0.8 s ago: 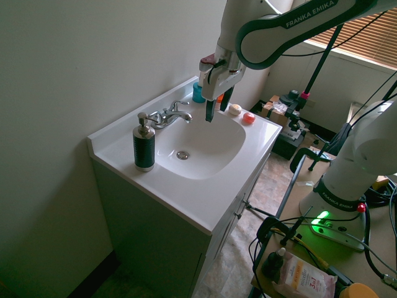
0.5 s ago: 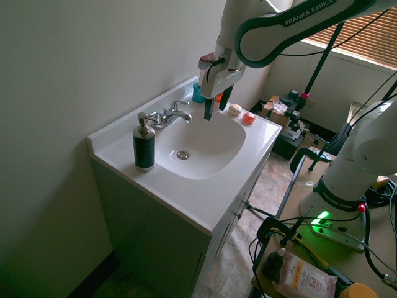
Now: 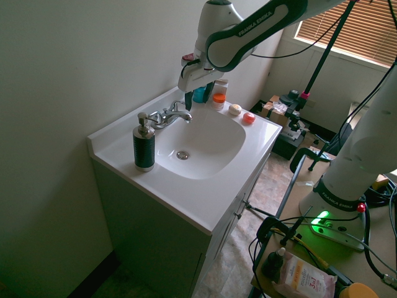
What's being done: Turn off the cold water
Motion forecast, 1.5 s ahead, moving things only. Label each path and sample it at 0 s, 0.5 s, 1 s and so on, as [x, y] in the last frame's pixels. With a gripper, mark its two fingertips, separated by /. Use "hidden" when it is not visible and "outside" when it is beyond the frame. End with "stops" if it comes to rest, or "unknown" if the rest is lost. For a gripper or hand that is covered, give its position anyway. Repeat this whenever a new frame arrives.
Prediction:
robot gripper: [188, 110]/[205, 102] [183, 110]/[200, 102] [181, 109]/[197, 101] [182, 105]/[198, 97]

